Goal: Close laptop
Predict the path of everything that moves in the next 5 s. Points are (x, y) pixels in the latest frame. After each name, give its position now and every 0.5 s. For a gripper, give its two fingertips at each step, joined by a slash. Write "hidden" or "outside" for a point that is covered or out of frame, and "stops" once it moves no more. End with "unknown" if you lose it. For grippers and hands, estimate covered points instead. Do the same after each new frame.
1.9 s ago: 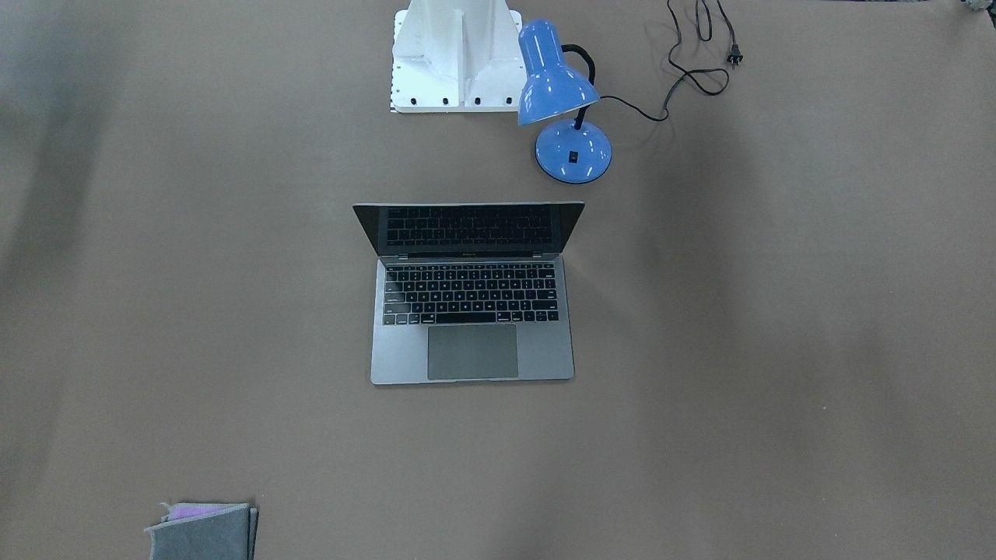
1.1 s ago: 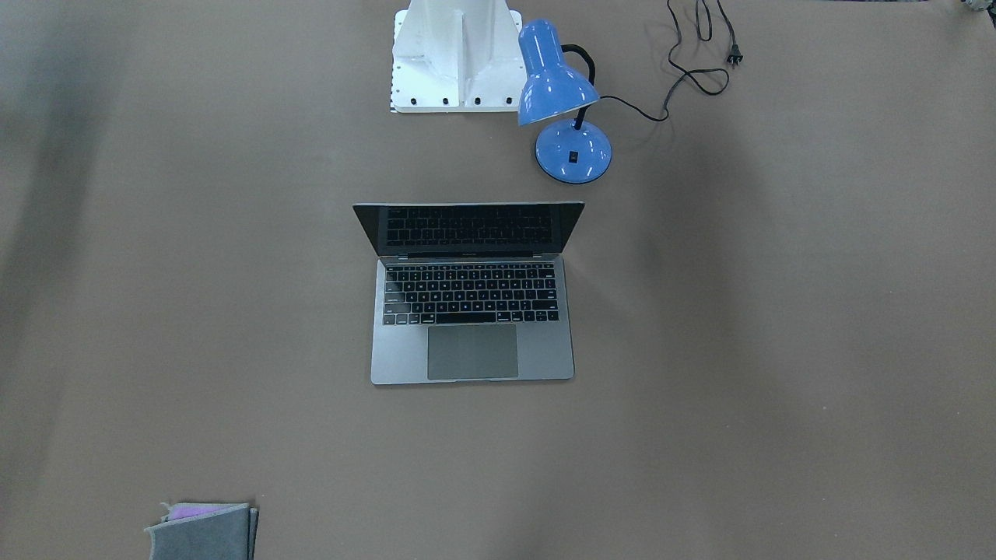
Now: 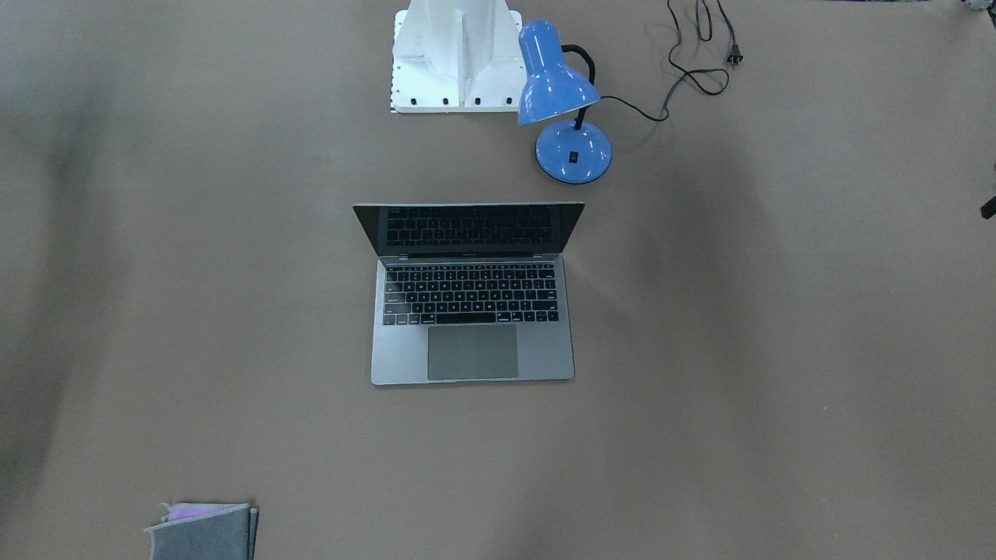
robot's left gripper: outside/(990, 220) (932, 246)/(869, 213) (816, 213)/(761, 183) (727, 182)/(709, 171) (640, 152)/(640, 152) (600, 163)/(600, 163) (576, 184)/(576, 184) (561, 184)/(561, 184) (553, 191)/(553, 191) (550, 203)/(550, 203) (546, 228)/(546, 228)
robot's right gripper: outside (31, 160)/outside (140, 152)/(84, 159) (193, 136)/(173, 137) (252, 126)/(252, 126) (317, 112)/(317, 112) (352, 120)/(352, 120) (369, 145)/(369, 145) (374, 190)/(374, 190) (387, 210)/(387, 210) (387, 231)/(387, 231)

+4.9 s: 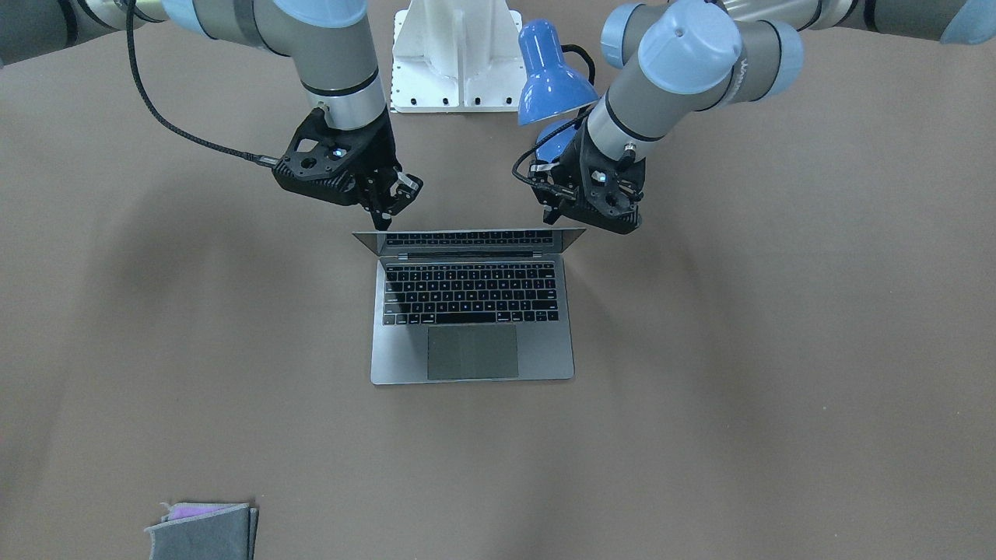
robot's left gripper: (548, 220)/(548, 220) (544, 253)/(544, 253) (553, 289)/(553, 289) (555, 326)/(555, 326) (563, 352)/(563, 352) (565, 367)/(565, 367) (563, 369)/(563, 369) (561, 369)/(561, 369) (554, 363)/(554, 363) (620, 309)/(600, 303) (847, 258)/(770, 231)
robot's right gripper: (386, 225)/(386, 225) (392, 254)/(392, 254) (397, 281)/(397, 281) (403, 313)/(403, 313) (412, 348)/(412, 348) (410, 365)/(410, 365) (414, 364)/(414, 364) (416, 360)/(416, 360) (400, 364)/(400, 364) (267, 342)/(258, 340) (81, 283)/(19, 279)

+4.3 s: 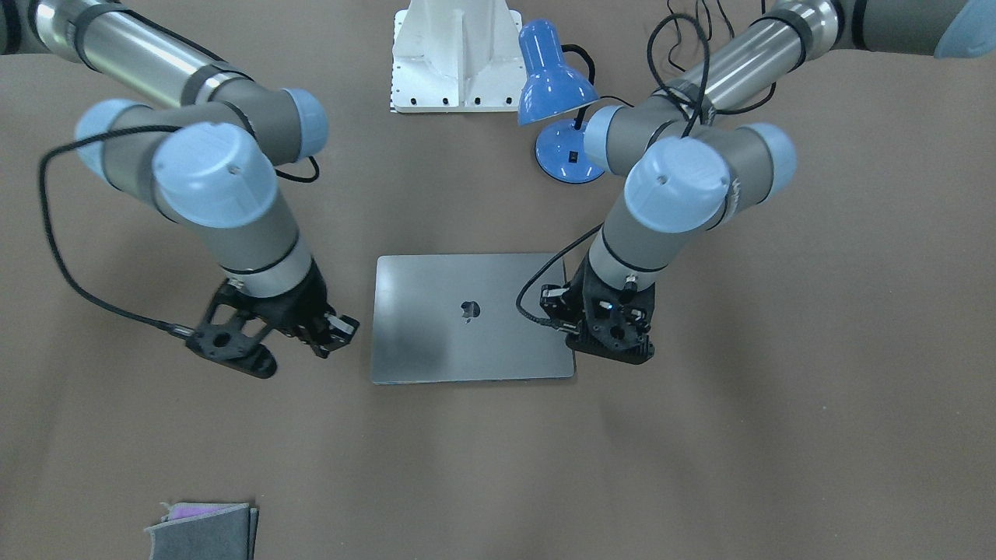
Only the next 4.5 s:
robot's left gripper: (575, 338)/(571, 337) (753, 270)/(694, 251) (994, 253)/(916, 222) outside outside outside outside outside outside outside
robot's right gripper: (331, 351)/(331, 351) (156, 311)/(113, 306) outside outside outside outside outside stops

